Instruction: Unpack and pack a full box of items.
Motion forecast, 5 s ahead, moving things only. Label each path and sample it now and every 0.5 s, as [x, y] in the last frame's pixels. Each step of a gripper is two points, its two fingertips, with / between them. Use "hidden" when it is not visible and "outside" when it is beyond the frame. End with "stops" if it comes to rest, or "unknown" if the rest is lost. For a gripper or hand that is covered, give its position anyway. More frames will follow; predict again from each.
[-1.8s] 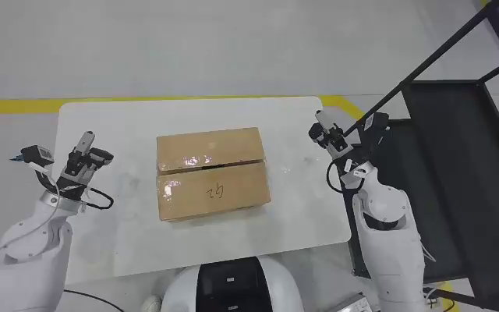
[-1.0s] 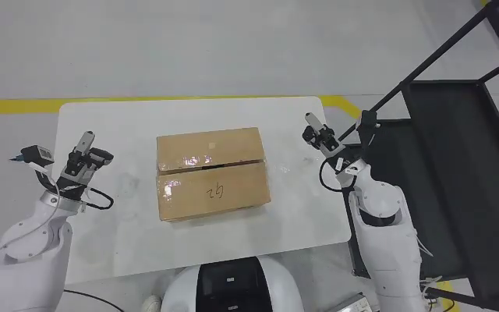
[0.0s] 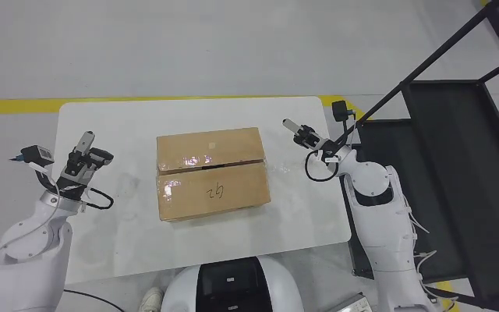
cardboard box: [213, 175] [213, 175] [213, 175] [213, 175] [213, 179] [213, 186] [214, 190] [213, 185] [213, 192] [214, 197] [214, 197]
robot's left gripper: [107, 148]/[89, 134] [107, 148]/[89, 134] [107, 148]/[89, 134] [107, 148]/[89, 134] [107, 148]/[89, 134] [107, 148]/[89, 134] [107, 148]/[89, 134] [107, 148]/[89, 134] [107, 148]/[89, 134] [107, 148]/[89, 134] [137, 159]/[128, 153]
robot's right gripper: [284, 121]/[298, 132] [284, 121]/[298, 132] [274, 132]/[285, 143] [261, 166]/[269, 170] [256, 177]/[260, 178] [259, 233]/[262, 219] [236, 248]/[250, 235] [229, 250]/[250, 238] [227, 260]/[243, 245] [255, 269]/[251, 247] [276, 222]/[260, 209]

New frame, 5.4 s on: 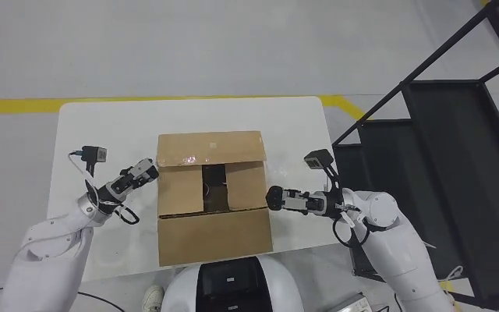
cardboard box: [214, 197] [215, 192] [216, 182] [216, 180] [216, 182] [216, 178] [216, 176] [216, 176] [215, 176] [210, 177] [204, 175]
robot's left gripper: [157, 164]/[149, 162] [171, 137]/[161, 130] [176, 91]/[167, 71] [173, 92]/[182, 71] [163, 108]/[180, 90] [136, 103]/[136, 84] [125, 141]/[127, 140] [143, 169]/[149, 179] [157, 178]/[162, 189] [127, 156]/[107, 170] [117, 150]/[74, 176]
robot's right gripper: [287, 204]/[266, 197] [293, 200]/[272, 196] [291, 188]/[276, 188] [294, 184]/[279, 186] [288, 184]/[275, 187] [261, 181]/[262, 182] [217, 175]/[239, 181] [205, 172]/[228, 180] [194, 177]/[217, 186] [154, 191]/[180, 190] [116, 208]/[147, 200]

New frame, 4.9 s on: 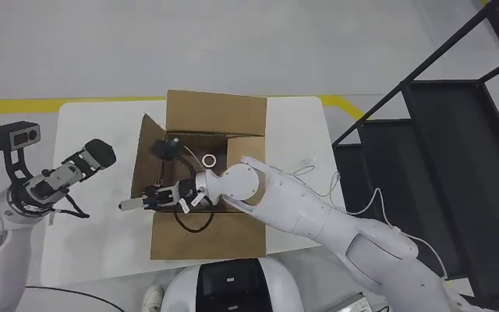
robot's left gripper: [113, 146]/[68, 173] [128, 156]/[102, 166] [133, 151]/[130, 146] [159, 160]/[162, 157] [157, 152]/[156, 170] [210, 158]/[226, 171] [227, 163]/[247, 164] [240, 159]/[248, 161] [257, 167]/[254, 181] [273, 177]/[271, 188] [272, 177]/[271, 189]
robot's right gripper: [120, 207]/[149, 198] [121, 203]/[153, 198] [161, 190]/[176, 186] [213, 177]/[217, 179] [231, 168]/[236, 173] [273, 163]/[272, 173] [285, 167]/[279, 177] [283, 172]/[279, 180] [286, 187]/[279, 188] [312, 206]/[290, 202] [312, 205]/[290, 202]

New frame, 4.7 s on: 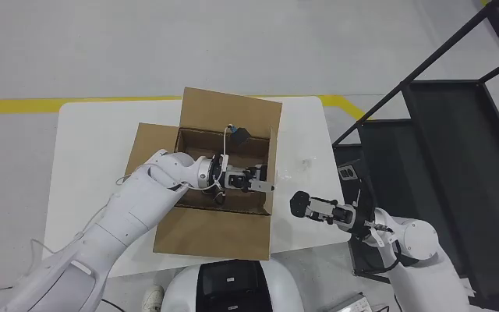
robot's left gripper: [272, 177]/[271, 189] [269, 167]/[269, 177] [286, 158]/[289, 163] [294, 164]/[306, 165] [283, 151]/[288, 153] [246, 144]/[238, 159] [204, 154]/[191, 178] [192, 159]/[181, 184] [150, 169]/[131, 201] stops
robot's right gripper: [312, 205]/[290, 202] [309, 205]/[286, 203] [320, 236]/[291, 229] [303, 254]/[282, 248] [291, 264]/[269, 253] [281, 278]/[259, 259] [211, 277]/[222, 255] [218, 215]/[227, 216] [211, 200]/[227, 199] [181, 192]/[221, 186] [185, 185]/[230, 181]

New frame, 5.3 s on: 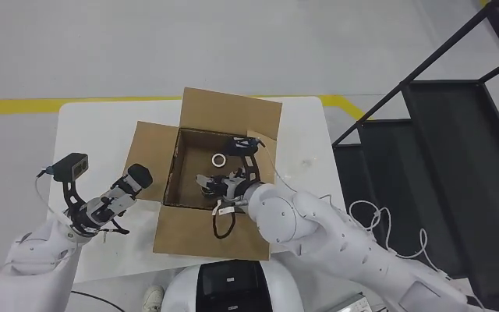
cardboard box: [206, 173] [206, 173] [206, 173] [206, 173] [212, 173] [218, 173] stops
robot's right gripper: [194, 178]/[240, 177] [182, 185]/[228, 178] [181, 185]/[228, 179] [195, 180]/[243, 176] [228, 169]/[274, 173] [272, 160]/[305, 177] [255, 158]/[286, 173] [241, 148]/[275, 159] [238, 130]/[273, 144] [242, 126]/[277, 140] [229, 114]/[264, 130]

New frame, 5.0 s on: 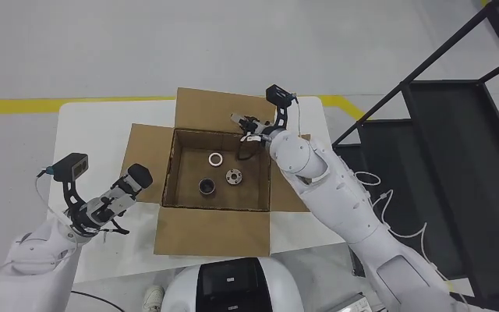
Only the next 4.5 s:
cardboard box: [216, 172] [215, 173] [211, 178] stops
robot's right gripper: [229, 114]/[264, 130] [249, 106]/[281, 125] [231, 103]/[265, 120] [210, 131]/[249, 136] [199, 174]/[240, 164] [195, 177]/[236, 167] stops

